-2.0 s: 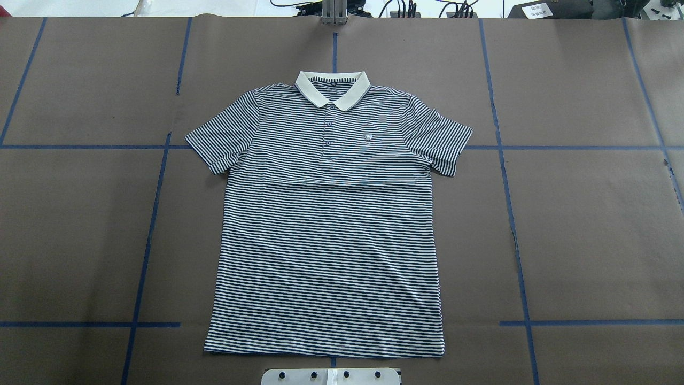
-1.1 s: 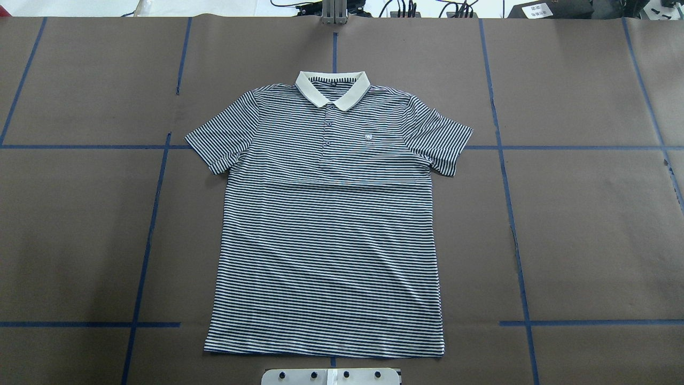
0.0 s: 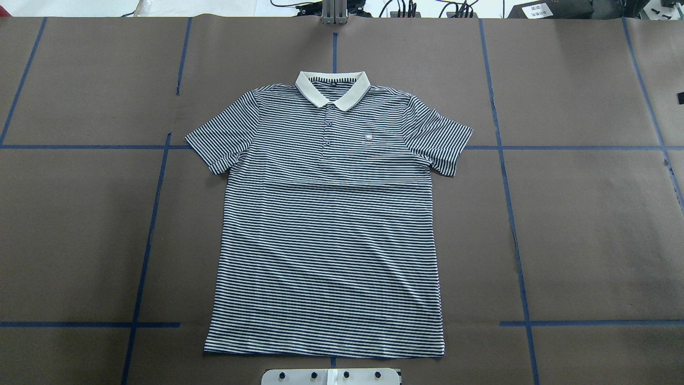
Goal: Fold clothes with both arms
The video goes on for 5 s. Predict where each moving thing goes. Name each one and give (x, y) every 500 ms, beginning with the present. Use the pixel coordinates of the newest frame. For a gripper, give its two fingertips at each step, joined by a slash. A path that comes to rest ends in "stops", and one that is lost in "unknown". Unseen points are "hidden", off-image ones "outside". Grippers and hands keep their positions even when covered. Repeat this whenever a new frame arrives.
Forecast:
robot's right gripper: (603, 90)/(640, 86) (484, 92)/(519, 92) (457, 110)/(485, 111) (457, 120)/(480, 121) (458, 129)/(478, 130) (460, 133)/(478, 134) (466, 132)/(466, 132) (449, 125)/(449, 125) (386, 118)/(386, 118) (362, 118)/(363, 118) (347, 107)/(369, 113)

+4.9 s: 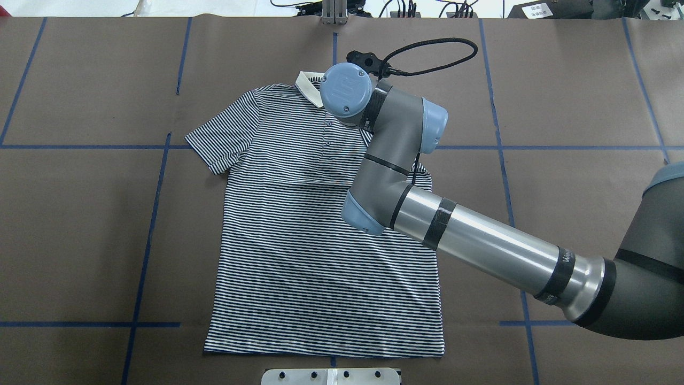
robot's left gripper: outside outside (15, 66)/(46, 83) (112, 90)/(143, 94) (162, 121)/(188, 122) (173, 126)/(194, 126) (178, 132)/(198, 132) (183, 137)/(202, 137) (184, 137)/(202, 138) (193, 135)/(195, 135) (208, 127)/(208, 127)
robot's right gripper: (348, 113)/(365, 118) (375, 79)/(413, 82) (498, 50)/(537, 45) (591, 56)/(627, 49) (603, 62)/(639, 55) (604, 63)/(640, 56) (606, 65)/(642, 59) (609, 70)/(645, 63) stops

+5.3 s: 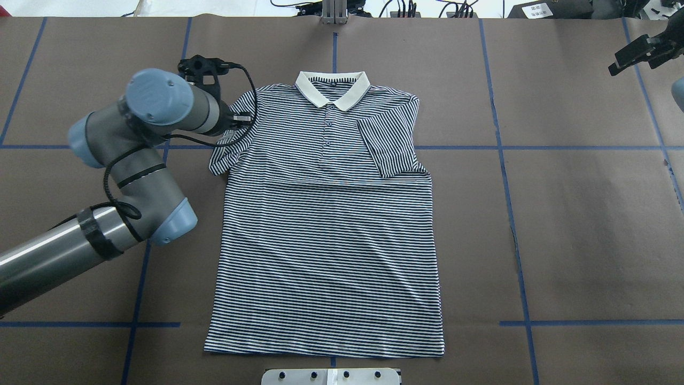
robot's left gripper: (236, 125)/(236, 125) (281, 128)/(282, 128) (285, 127)/(300, 128) (259, 133)/(297, 139) (231, 155)/(270, 163) (203, 214)/(243, 218) (201, 293)/(229, 290) (205, 338)/(228, 334) (202, 344)/(225, 341) (205, 345)/(222, 343) (215, 344)/(215, 344)
robot's right gripper: (611, 72)/(648, 66) (611, 72)/(648, 65) (610, 71)/(647, 65) (573, 77)/(611, 74) (487, 145)/(529, 148) (421, 251)/(463, 263) (412, 301)/(451, 313) (411, 306)/(450, 318) stops

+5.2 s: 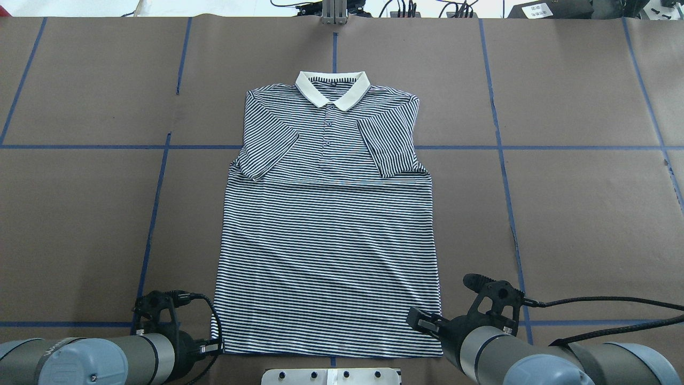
striped polo shirt with white collar: (327, 224) (328, 224) (329, 224) (329, 224) (329, 224) (329, 224) (329, 224) (334, 244) (332, 263) (331, 232) (330, 200)
robot's left gripper: (216, 344)/(217, 344) (223, 346)/(224, 345) (227, 346)/(228, 346) (226, 346)/(227, 346) (225, 346)/(226, 346) (225, 345)/(226, 345) (226, 345)/(227, 345) (217, 359)/(218, 359) (196, 366)/(197, 366) (219, 251)/(220, 251) (213, 163)/(214, 163)
robot's right gripper: (413, 311)/(448, 324) (424, 325)/(450, 336) (426, 337)/(451, 347) (428, 339)/(449, 347) (428, 341)/(449, 349) (432, 344)/(442, 348) (436, 342)/(437, 342) (455, 341)/(456, 342) (479, 338)/(480, 339) (467, 267)/(468, 267) (434, 184)/(435, 184)

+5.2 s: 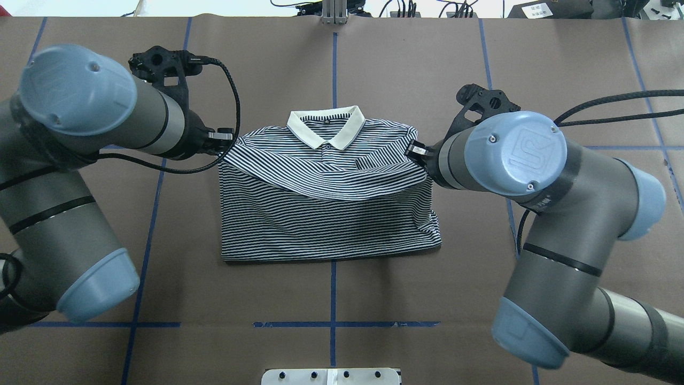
robot's left gripper: (216, 149)/(217, 149) (229, 133)/(230, 133) (226, 137)/(227, 137) (226, 141)/(227, 141) (224, 140)/(234, 141) (200, 149)/(236, 156) (192, 181)/(228, 187) (213, 220)/(243, 220) (223, 235)/(244, 234) (221, 243)/(241, 242) (228, 246)/(238, 246)
robot's right gripper: (429, 168)/(430, 169) (421, 137)/(422, 137) (419, 134)/(420, 134) (424, 138)/(424, 138) (418, 136)/(433, 142) (426, 124)/(462, 132) (443, 124)/(482, 128) (447, 120)/(486, 124) stops

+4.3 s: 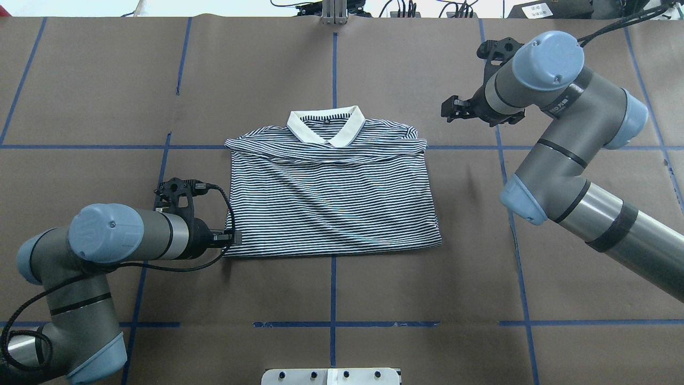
striped polo shirt with white collar: (330, 187) (330, 187) (330, 187) (309, 187) (289, 180) (270, 159) (251, 138) stops
robot's left gripper: (221, 240)/(242, 239) (224, 246)/(241, 245) (231, 246)/(232, 246) (200, 236)/(200, 236) (173, 141)/(173, 141) (181, 59)/(181, 59) (163, 46)/(182, 52) (145, 38)/(178, 51) stops
robot's right gripper: (449, 119)/(488, 123) (450, 119)/(489, 123) (450, 120)/(489, 124) (451, 120)/(490, 124) (451, 120)/(490, 124) (450, 119)/(489, 124) (432, 116)/(469, 124) (364, 103)/(389, 117) (329, 109)/(347, 122) (322, 122)/(339, 134) (320, 130)/(339, 142)

